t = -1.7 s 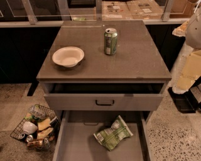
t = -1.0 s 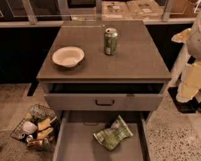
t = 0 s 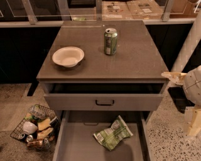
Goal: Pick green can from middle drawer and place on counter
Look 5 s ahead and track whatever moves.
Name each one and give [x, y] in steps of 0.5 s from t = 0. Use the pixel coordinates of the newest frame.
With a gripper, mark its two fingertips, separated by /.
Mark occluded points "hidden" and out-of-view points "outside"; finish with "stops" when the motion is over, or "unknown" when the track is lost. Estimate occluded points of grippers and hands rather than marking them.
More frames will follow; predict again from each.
robot gripper: [162, 75]/[188, 136] [162, 83]/[186, 142] [161, 92]/[185, 148] [156, 102]/[180, 155] [142, 115]/[166, 160] [140, 114]/[163, 160] [134, 116]/[153, 159] [127, 118]/[142, 158] [119, 119]/[133, 157] [113, 119]/[126, 155] [111, 118]/[124, 152]

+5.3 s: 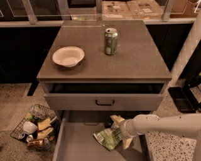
green chip bag: [113, 134] [113, 134] [113, 134] [113, 135] [112, 136] [112, 136] [111, 136] [112, 137] [113, 140] [116, 139] [118, 138]
robot gripper: [111, 117]/[124, 149] [111, 119]/[124, 149] [111, 126]/[122, 151] [112, 130]/[119, 146] [113, 133]/[116, 142] [113, 133]/[116, 141] [112, 133]/[115, 141] [113, 134]/[116, 142] [115, 136]/[119, 144] [117, 136]/[122, 144] [120, 134]/[126, 143]

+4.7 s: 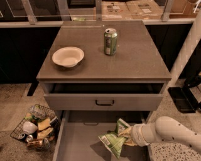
green chip bag: [117, 139] [119, 138] [120, 137] [120, 137] [120, 135] [121, 129] [125, 118] [129, 103] [131, 89] [132, 77] [133, 66]
robot gripper: [118, 135]/[123, 143] [121, 134]/[127, 143] [122, 134]/[129, 143] [122, 134]/[129, 143] [122, 132]/[130, 141] [124, 126]/[132, 135] [128, 115]/[136, 124] [132, 101]/[140, 109] [134, 88]/[143, 96] [135, 75]/[144, 84] [135, 64]/[144, 73]

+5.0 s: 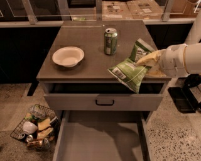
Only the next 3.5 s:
green chip bag: [133, 66] [141, 57] [147, 52] [149, 47] [150, 39] [146, 37] [144, 37] [144, 38]
robot gripper: [135, 64]/[144, 73] [143, 54]/[152, 63] [149, 49]/[156, 56] [150, 43]/[157, 50] [152, 36]/[158, 43] [148, 34]/[154, 41] [146, 33]/[153, 41] [145, 34]/[152, 41]

